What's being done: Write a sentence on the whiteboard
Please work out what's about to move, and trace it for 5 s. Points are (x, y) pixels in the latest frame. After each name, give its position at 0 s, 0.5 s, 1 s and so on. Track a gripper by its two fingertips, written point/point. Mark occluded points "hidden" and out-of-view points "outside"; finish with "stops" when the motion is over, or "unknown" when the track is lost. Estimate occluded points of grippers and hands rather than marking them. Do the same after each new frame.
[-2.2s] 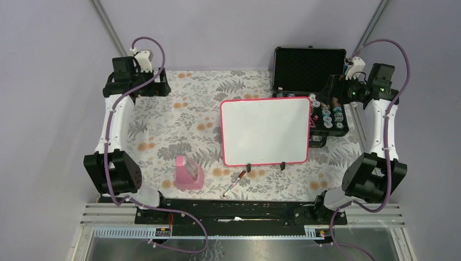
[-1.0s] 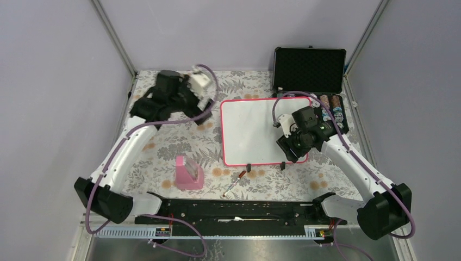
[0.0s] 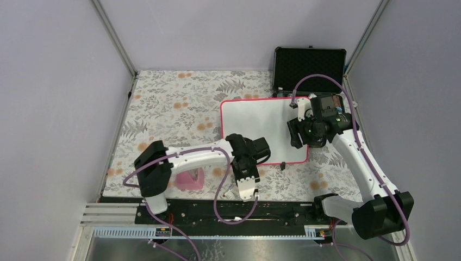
pink-framed whiteboard: (265, 131) (265, 131) (264, 131) (256, 126) (242, 116) (237, 112) (229, 112) (224, 113) stops
robot's left gripper: (249, 168)/(241, 170) (256, 169)/(247, 171) (250, 167)/(246, 168) (247, 165)/(244, 166) (236, 154)/(233, 156) (231, 150)/(228, 151) (225, 151)/(222, 152) (224, 150)/(217, 154) (241, 139)/(238, 150) (236, 171)/(240, 178) (237, 176)/(242, 181)
robot's right gripper: (292, 144)/(304, 138) (292, 143)/(304, 137) (293, 142)/(305, 137) (293, 142)/(305, 137) (292, 141)/(305, 135) (292, 141)/(305, 135) (292, 141)/(306, 135) (291, 141)/(306, 135) (287, 138)/(301, 131) (288, 133)/(303, 128) (289, 132)/(304, 127)

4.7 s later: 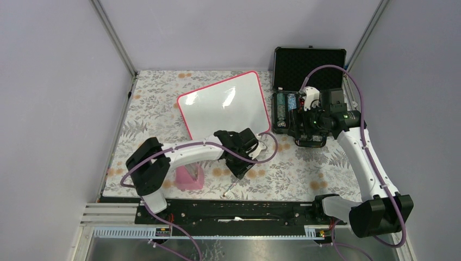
white marker pen: (233, 185) (233, 185) (235, 143) (236, 100) (239, 76) (240, 76) (246, 96) hidden hidden hidden (247, 118)
red-brown marker cap: hidden hidden hidden (238, 83) (235, 57) (236, 57) (240, 80) hidden hidden hidden (231, 123)
robot's left gripper: (237, 173)/(241, 178) (236, 176)/(241, 180) (241, 174)/(241, 175) (241, 97)/(242, 97) (237, 62)/(237, 62) (239, 64)/(239, 63) (206, 68)/(219, 72) (220, 105)/(222, 131) (236, 129)/(232, 141) (228, 133)/(227, 135) (231, 127)/(232, 129)
robot's right gripper: (288, 133)/(304, 127) (289, 132)/(304, 127) (288, 131)/(303, 126) (275, 95)/(288, 90) (243, 92)/(248, 91) (235, 90)/(235, 90) (244, 107)/(244, 107) (257, 142)/(257, 142) (251, 159)/(251, 158) (254, 138)/(257, 134) (253, 116)/(255, 115)

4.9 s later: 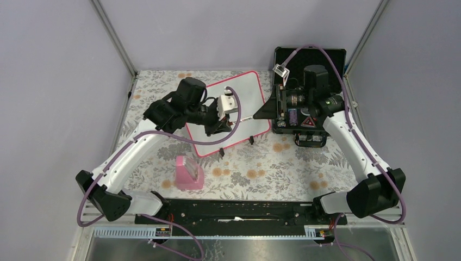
white marker pen: (247, 118) (246, 120) (247, 125) (246, 125) (246, 125) (248, 126) (249, 126) (249, 127) (250, 127) (260, 117) (271, 107)
red-brown marker cap: (231, 123) (233, 123) (234, 128) (235, 127) (235, 126) (235, 127) (236, 127) (236, 128) (236, 128) (233, 128) (228, 133)
robot's left gripper: (231, 127)/(232, 129) (235, 126)/(236, 129) (236, 131)/(237, 134) (237, 131)/(237, 133) (237, 130)/(237, 132) (233, 123)/(234, 131) (232, 121)/(234, 130) (235, 128)/(235, 135) (236, 132)/(236, 133) (240, 127)/(240, 129) (225, 138)/(226, 141)
robot's right gripper: (253, 116)/(255, 114) (248, 121)/(249, 120) (247, 123)/(249, 122) (247, 127)/(248, 126) (247, 127)/(247, 126) (247, 128)/(248, 127) (247, 127)/(248, 127) (248, 128)/(248, 128) (248, 128)/(248, 127) (254, 124)/(255, 123) (273, 108)/(274, 107)

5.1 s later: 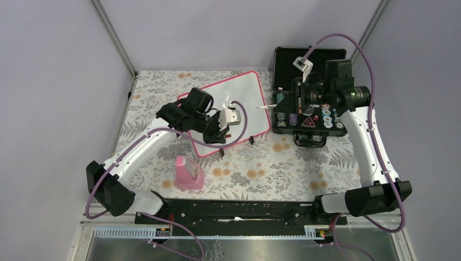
white marker pen: (274, 106) (279, 108) (280, 111) (279, 112) (276, 111) (258, 104) (223, 107) (209, 102) (206, 101) (206, 107) (206, 101)
red-brown marker cap: (226, 136) hidden hidden hidden (238, 174) stops
robot's left gripper: (226, 140)/(226, 142) (237, 170)/(237, 172) (238, 173)/(238, 175) (237, 170)/(237, 177) (241, 156)/(242, 177) (191, 101)/(206, 114) (159, 105)/(170, 105) (169, 103)/(174, 103) (179, 98)/(180, 98) stops
robot's right gripper: (275, 108)/(275, 108) (279, 109)/(279, 109) (278, 115)/(279, 115) (278, 115)/(279, 115) (277, 115)/(277, 114) (259, 106)/(260, 105) (221, 111)/(222, 110) (206, 100)/(206, 99) (202, 107)/(203, 106) (204, 108)/(204, 107) (204, 101)/(204, 100)

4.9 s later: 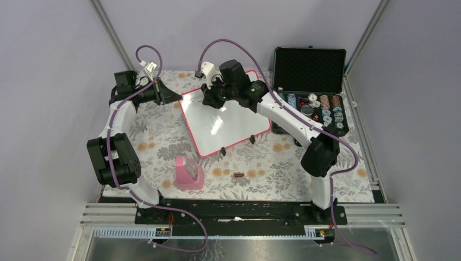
white marker pen: (206, 101) (206, 100) (206, 100) (207, 100) (207, 101) (204, 99) (204, 103) (203, 107) (204, 110) (207, 98) (207, 96)
robot's right gripper: (204, 102)/(204, 101) (204, 101)/(204, 100) (204, 101)/(204, 100) (205, 101)/(205, 100) (204, 102)/(204, 101) (200, 100)/(201, 99) (200, 107)/(200, 106) (203, 115)/(203, 114) (206, 113)/(206, 112) (208, 93)/(209, 92) (208, 97)/(209, 96)

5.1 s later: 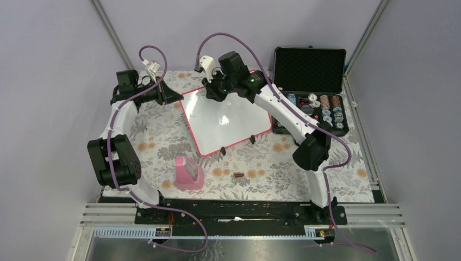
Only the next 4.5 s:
white marker pen: (207, 96) (207, 97) (208, 102) (210, 110) (210, 107) (208, 100) (208, 100) (208, 101) (210, 100) (214, 104)
robot's right gripper: (207, 96)/(208, 95) (207, 96)/(208, 95) (208, 103)/(209, 102) (210, 113)/(210, 112) (208, 108)/(209, 107) (207, 100)/(207, 99) (208, 101)/(208, 100) (208, 102)/(208, 101) (211, 100)/(211, 99) (214, 107)/(214, 106)

